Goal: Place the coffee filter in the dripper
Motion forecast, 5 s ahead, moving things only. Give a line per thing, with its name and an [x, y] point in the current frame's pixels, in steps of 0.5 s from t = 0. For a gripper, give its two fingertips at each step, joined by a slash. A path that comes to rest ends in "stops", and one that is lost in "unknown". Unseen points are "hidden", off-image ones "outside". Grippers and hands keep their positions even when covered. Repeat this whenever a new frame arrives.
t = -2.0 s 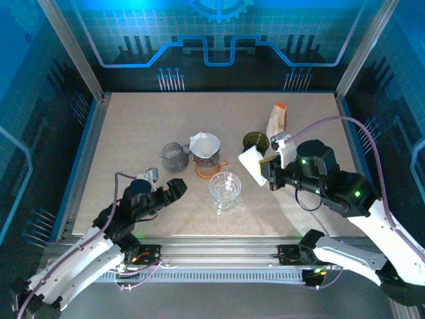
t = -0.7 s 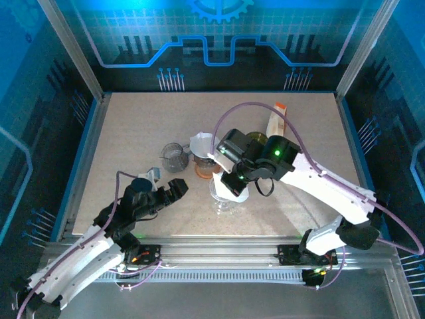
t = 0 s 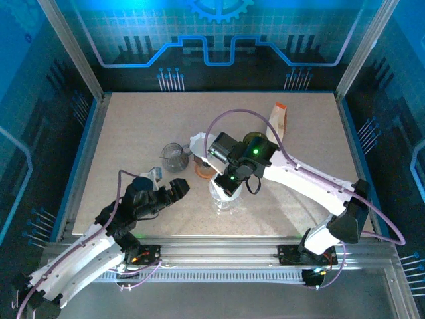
robot's left gripper: [174, 194]/[189, 185] [175, 193]/[189, 184] [181, 190]/[193, 184] [199, 177]/[208, 174] [204, 184]/[216, 185] [203, 187]/[213, 188] [203, 187]/[213, 188] [203, 188]/[213, 188] [204, 188]/[214, 188] [203, 184]/[213, 185] [203, 185]/[209, 185]
robot's right gripper: [223, 186]/[223, 185] [220, 189]/[224, 184] [221, 188]/[233, 176] [233, 182]/[247, 171] [234, 181]/[248, 171] [235, 181]/[248, 171] [236, 179]/[245, 173] [240, 177]/[240, 177] [238, 181]/[238, 180] stops

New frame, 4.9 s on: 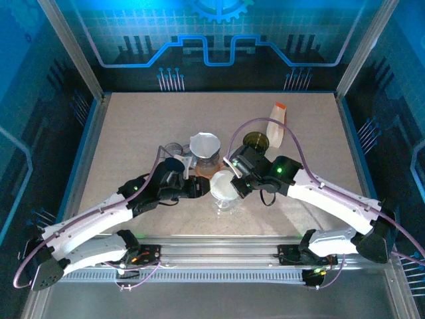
robot's right gripper: [238, 180]/[238, 180] [232, 184]/[245, 173] [226, 185]/[240, 174] [225, 189]/[238, 179] [224, 189]/[237, 179] [224, 188]/[237, 178] [225, 184]/[238, 174] [236, 181]/[250, 173] [236, 180]/[251, 171] [237, 181]/[251, 173] [237, 177]/[244, 173]

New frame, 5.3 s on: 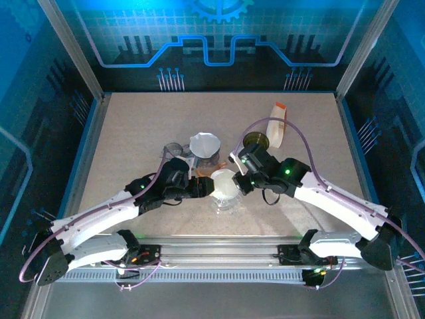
robot's left gripper: [202, 186]/[213, 185] [202, 186]/[213, 185] [202, 186]/[213, 185] [202, 186]/[214, 185] [201, 183]/[215, 182] [194, 177]/[213, 176] [175, 175]/[193, 172] [166, 184]/[183, 179] [160, 183]/[171, 173] [159, 165]/[168, 155] [162, 135]/[177, 127]
robot's right gripper: [237, 179]/[239, 178] [236, 179]/[236, 179] [233, 181]/[240, 176] [237, 177]/[251, 169] [241, 178]/[257, 169] [245, 180]/[261, 172] [255, 194]/[271, 187] [247, 214]/[260, 206] [242, 218]/[252, 211] stops

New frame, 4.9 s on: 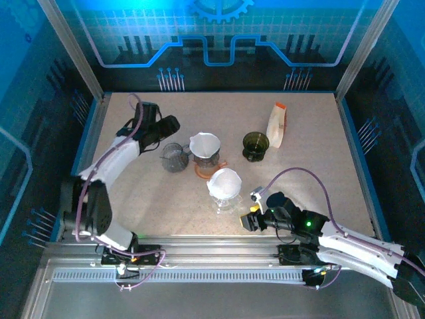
white paper coffee filter: [224, 184] [224, 184] [224, 184] [224, 184] [224, 184] [224, 184] [224, 184] [223, 183] [222, 181] [220, 179] [215, 177]
clear dripper with glass server: [226, 192] [226, 192] [226, 192] [226, 192] [226, 192] [226, 192] [225, 192] [225, 191] [224, 189] [222, 188] [216, 186]
gray glass pitcher: [175, 158] [175, 158] [175, 158] [174, 161] [172, 174] [173, 189] [174, 197] stops
robot's left gripper: [161, 133]/[175, 125] [165, 135]/[181, 130] [167, 141]/[182, 138] [165, 148]/[180, 146] [161, 162]/[175, 159] [164, 179]/[178, 176] [159, 184]/[175, 178] [156, 186]/[172, 179] [157, 187]/[173, 179] [157, 189]/[173, 181] [156, 191]/[170, 182]
robot's right gripper: [241, 217]/[251, 210] [241, 216]/[251, 209] [242, 217]/[252, 209] [243, 215]/[252, 208] [243, 215]/[253, 208] [243, 217]/[253, 209] [238, 221]/[247, 213] [233, 213]/[237, 208] [231, 211]/[234, 208] [229, 209]/[231, 207] [224, 206]/[225, 204]

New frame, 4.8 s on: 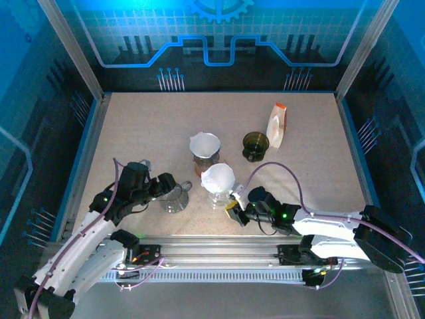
white paper coffee filter: [218, 179] [210, 175] [202, 172] [193, 168] [183, 161] [173, 155] stops
clear dripper with glass server: [219, 187] [212, 184] [204, 181] [195, 177] [187, 171] [178, 165] stops
gray glass pitcher: [174, 197] [174, 197] [174, 197] [171, 198] [172, 200] [173, 202] [174, 203] [175, 204] [190, 205] [205, 205] [221, 201]
robot's left gripper: [158, 189]/[173, 181] [148, 191]/[160, 181] [151, 185]/[162, 174] [149, 192]/[159, 181] [148, 199]/[156, 187] [149, 204]/[157, 193] [150, 207]/[158, 195] [152, 207]/[159, 197] [163, 212]/[171, 203] [177, 215]/[188, 207] [194, 211]/[208, 205]
robot's right gripper: [227, 208]/[229, 206] [218, 204]/[220, 202] [212, 201]/[214, 199] [204, 198]/[205, 196] [194, 193]/[197, 190] [185, 186]/[188, 183] [181, 187]/[188, 181] [189, 194]/[199, 186] [210, 192]/[221, 183] [215, 205]/[226, 195] [227, 193]/[240, 184]

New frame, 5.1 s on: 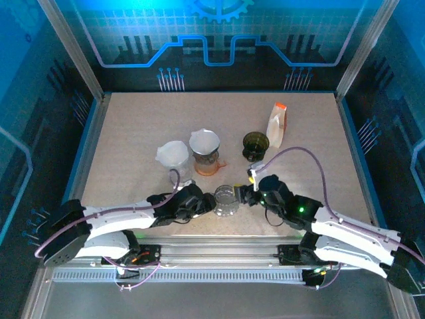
dark green dripper: [256, 146] [256, 146] [256, 146] [259, 148] [262, 150] [252, 162] [233, 181] [229, 186] stops
robot's left gripper: [198, 209]/[212, 203] [198, 207]/[214, 201] [192, 207]/[211, 202] [188, 207]/[207, 203] [180, 205]/[199, 201] [172, 206]/[192, 202] [170, 205]/[190, 201] stops
robot's right gripper: [236, 185]/[249, 179] [252, 165]/[266, 165] [246, 159]/[258, 160] [250, 155]/[253, 155] [260, 163]/[262, 163] [260, 174]/[262, 173] [239, 201]/[241, 199] [240, 200]/[241, 198] [240, 203]/[241, 201] [235, 208]/[247, 196] [236, 206]/[248, 194]

